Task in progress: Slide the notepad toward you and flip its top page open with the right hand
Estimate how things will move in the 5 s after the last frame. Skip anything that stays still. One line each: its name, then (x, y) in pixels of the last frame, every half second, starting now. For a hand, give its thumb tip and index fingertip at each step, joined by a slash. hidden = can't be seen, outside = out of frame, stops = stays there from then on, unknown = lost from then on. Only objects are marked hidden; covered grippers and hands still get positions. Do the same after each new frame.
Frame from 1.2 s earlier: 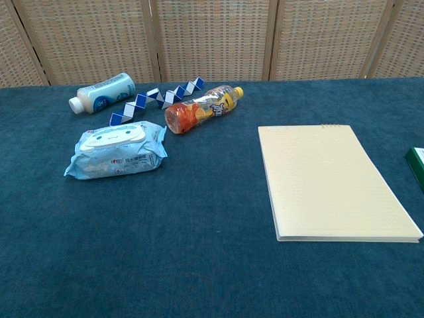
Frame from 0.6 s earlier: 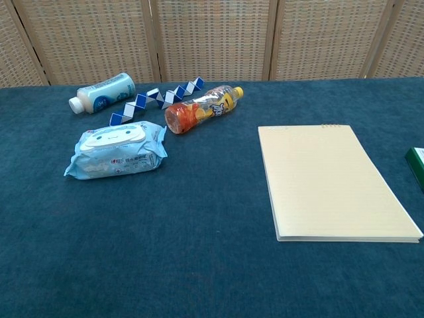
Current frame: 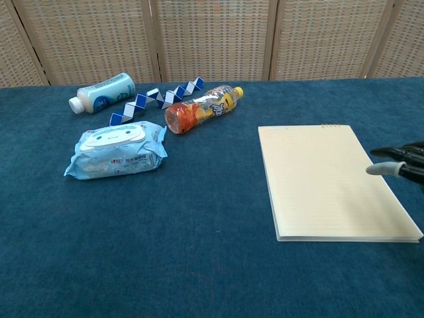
cream spiral notepad: (328, 184) (328, 184) (328, 184) (323, 179) (315, 170) (302, 159) (301, 158) (300, 158) (304, 175) (319, 222) (327, 253)
right robot hand: (423, 240)/(366, 170) (397, 238)/(343, 174) (393, 240)/(341, 181) (385, 233)/(340, 182) (375, 217)/(335, 169) (356, 183)/(322, 140) (344, 183)/(312, 151) (344, 177)/(342, 167) (361, 185)/(357, 176) (405, 230)/(402, 218) outside

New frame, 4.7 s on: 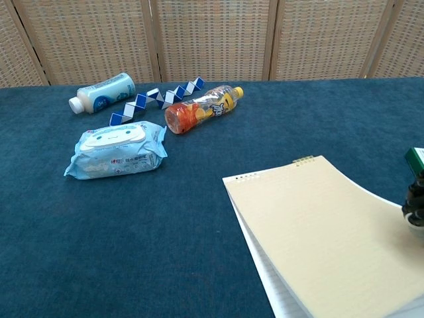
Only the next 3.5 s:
cream spiral notepad: (326, 244) (327, 260) (324, 237) (315, 215) (302, 203) (290, 205) (282, 216) (282, 217)
orange drink bottle: (202, 109) (202, 109) (202, 109) (202, 109) (202, 109) (201, 109) (195, 105) (190, 101)
right robot hand: (423, 252)/(423, 238) outside (360, 138)/(356, 119) (330, 114)/(332, 98) (299, 89)/(305, 76) (275, 76)/(283, 57) (272, 60)/(281, 11) (350, 48)/(371, 0)

